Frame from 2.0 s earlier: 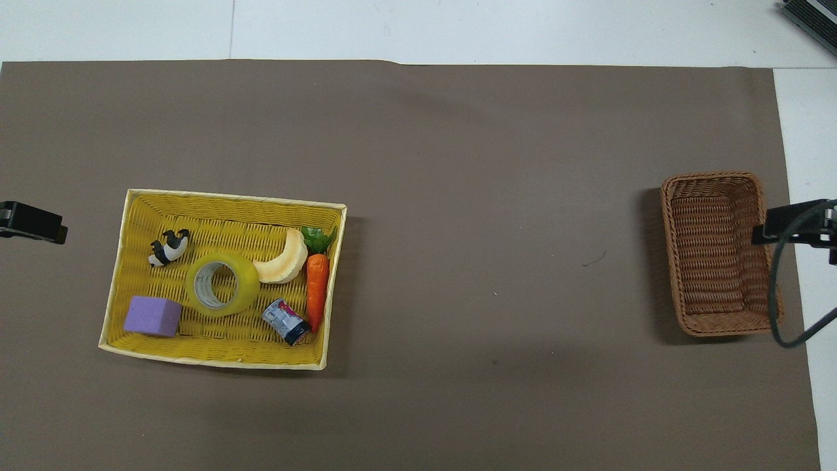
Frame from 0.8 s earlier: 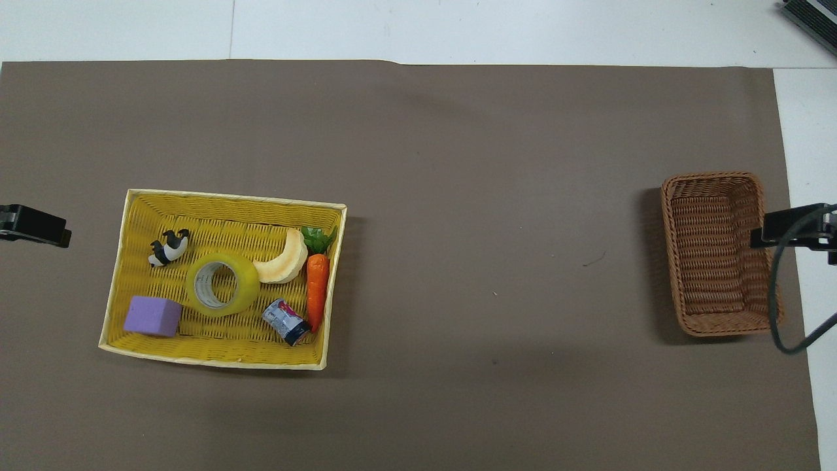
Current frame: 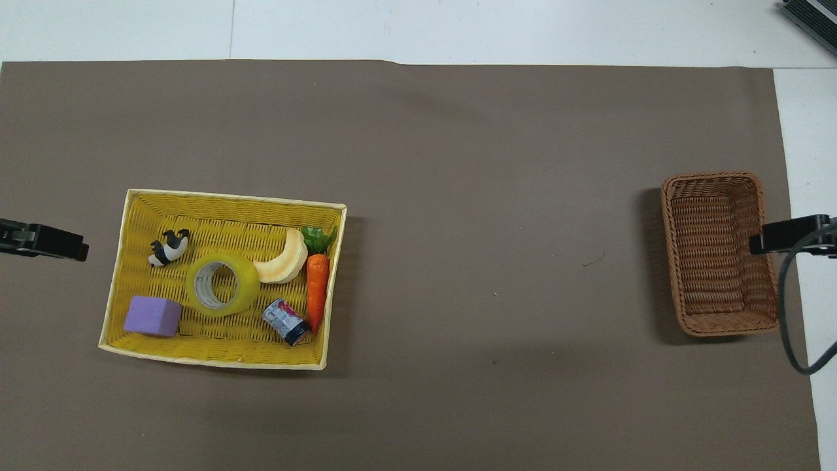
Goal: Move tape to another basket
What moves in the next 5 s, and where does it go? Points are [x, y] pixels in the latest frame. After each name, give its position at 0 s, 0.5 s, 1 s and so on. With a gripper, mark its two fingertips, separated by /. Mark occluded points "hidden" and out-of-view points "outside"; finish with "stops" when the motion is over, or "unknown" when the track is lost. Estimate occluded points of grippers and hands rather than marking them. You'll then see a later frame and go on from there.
yellow tape roll: [222, 284] [222, 284] [222, 284] [222, 284] [222, 284] [222, 282] [224, 282] [229, 282] [209, 271] [163, 249] [136, 234]
robot's left gripper: [77, 251]/[7, 245] [77, 252]/[7, 244] [80, 252]/[10, 244] [111, 258]/[51, 244] [162, 269]/[113, 259] [194, 277]/[165, 274] [204, 274]/[183, 272] [220, 279]/[201, 278] [194, 268]/[183, 268] [140, 250]/[126, 251] [104, 237]/[87, 239]

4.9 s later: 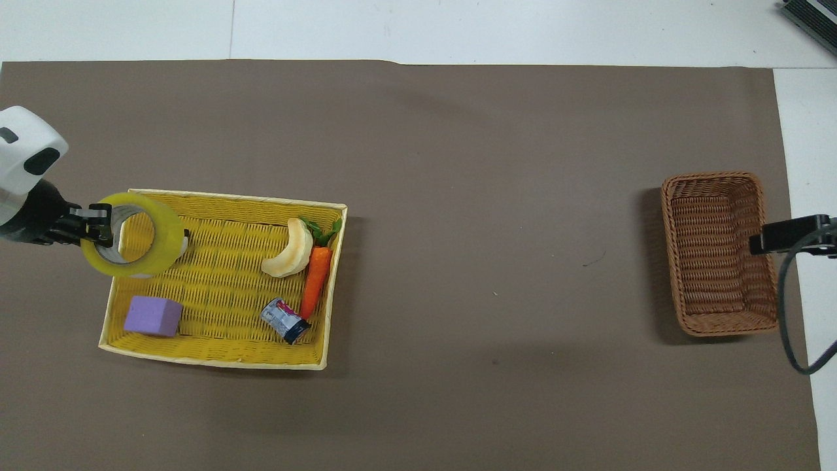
yellow tape roll: [133, 234] [145, 233] [230, 237] [368, 250] [459, 256] [476, 257] stops
robot's left gripper: [106, 239]/[90, 240] [114, 237]/[98, 239] [206, 244]/[190, 248] [344, 261]/[329, 267] [443, 266]/[429, 274] [451, 268]/[437, 277] stops
robot's right gripper: [832, 249]/[756, 245] [832, 249]/[756, 245] [832, 249]/[756, 245] [832, 249]/[756, 245] [832, 249]/[756, 245] [832, 249]/[756, 245] [832, 249]/[756, 245] [832, 249]/[756, 245] [831, 249]/[756, 245] [760, 244]/[690, 250] [640, 234]/[588, 236]

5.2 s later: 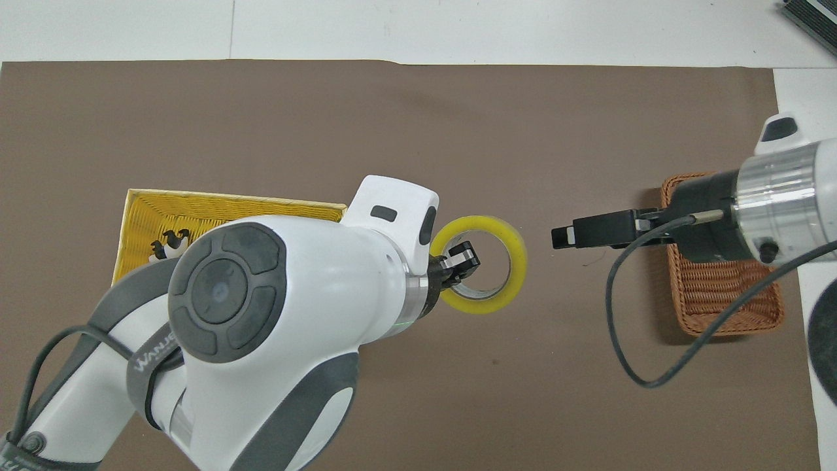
yellow tape roll: [479, 264] [480, 268] [504, 270] [521, 268] [537, 262] [595, 254] [672, 243] [708, 241] [722, 254] [732, 269] [727, 267]
robot's left gripper: [453, 274]/[438, 281] [455, 277]/[440, 285] [486, 279]/[470, 286] [490, 280]/[474, 287] [504, 262]/[445, 289] [393, 235]/[332, 268] [256, 221]/[191, 235] [124, 223]/[55, 224] [77, 231]/[2, 225] [45, 234]/outside [44, 231]/outside
robot's right gripper: [604, 235]/[554, 237] [559, 238]/[510, 245] [557, 248]/[510, 260] [536, 255]/[524, 259] [551, 250]/[551, 250] [585, 246]/[585, 246] [681, 241]/[681, 241] [720, 241]/[720, 241] [731, 252]/[731, 252] [745, 266]/[745, 266] [740, 261]/[740, 261]

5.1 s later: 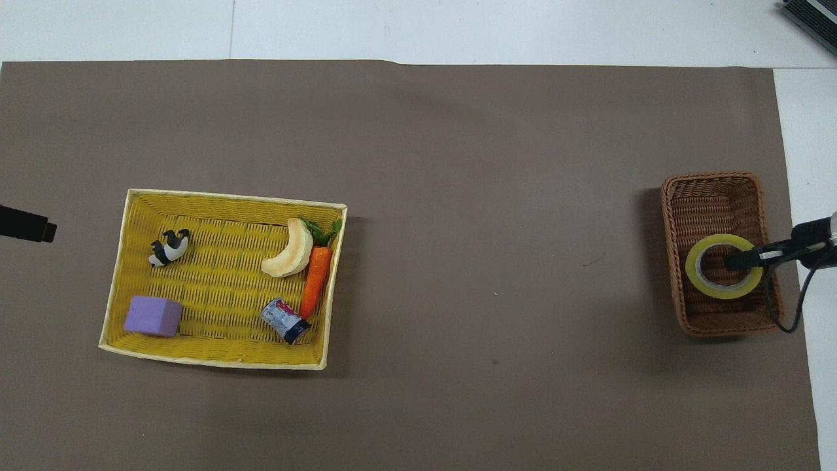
robot's left gripper: [44, 231]/outside [65, 226]/outside [60, 223]/outside [65, 223]/outside [72, 222]/outside [72, 222]/outside [74, 224]/outside [75, 232]/outside [74, 232]/outside stops
robot's right gripper: [740, 261]/[738, 261] [759, 254]/[732, 259] [773, 208]/[736, 219] [756, 182]/[710, 188] [734, 183]/[684, 179] [728, 188]/[670, 177] outside/[770, 202] [828, 224]/[753, 204] [831, 241]/[754, 226] [831, 246]/[753, 238] [831, 247]/[754, 239]

